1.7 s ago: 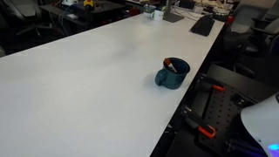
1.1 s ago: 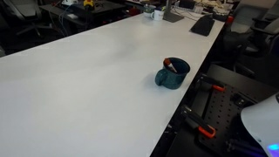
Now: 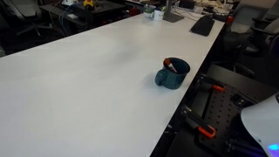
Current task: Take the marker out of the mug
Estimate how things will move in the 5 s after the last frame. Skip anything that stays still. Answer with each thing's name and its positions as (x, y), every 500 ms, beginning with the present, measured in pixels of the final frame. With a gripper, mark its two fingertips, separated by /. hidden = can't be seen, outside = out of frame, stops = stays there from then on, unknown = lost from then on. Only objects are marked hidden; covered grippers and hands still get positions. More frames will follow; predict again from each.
gripper: outside (186, 14)/(191, 16) (178, 21)/(183, 27) (172, 36)/(176, 45) (172, 52)/(176, 61) (173, 59)/(176, 65) (176, 62)/(177, 64) (172, 56)/(176, 64) (165, 43)/(170, 53) (166, 45)/(172, 56) (168, 47)/(172, 56)

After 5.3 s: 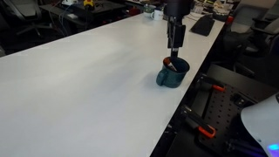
white marker with orange cap: (174, 68) (174, 68) (173, 68) (173, 68) (174, 67) (174, 67) (174, 56) (171, 40) (169, 32) (172, 33) (177, 37)
gripper: (170, 48)/(174, 57) (174, 53)/(178, 62) (170, 57)/(174, 66) (166, 58)/(168, 65) (167, 61)/(168, 64) (168, 61)/(169, 64) (170, 50)/(170, 53) (166, 31)/(166, 33) (162, 18)/(162, 21) (165, 23)/(164, 25) (173, 33)/(173, 35)

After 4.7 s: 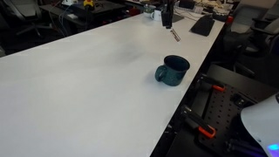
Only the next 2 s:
white marker with orange cap: (174, 33) (179, 40) (181, 47) (182, 52) hidden
gripper: (169, 28)/(168, 30) (174, 36)/(174, 38) (176, 44)/(176, 47) (177, 50)/(176, 52) (177, 50)/(176, 53)

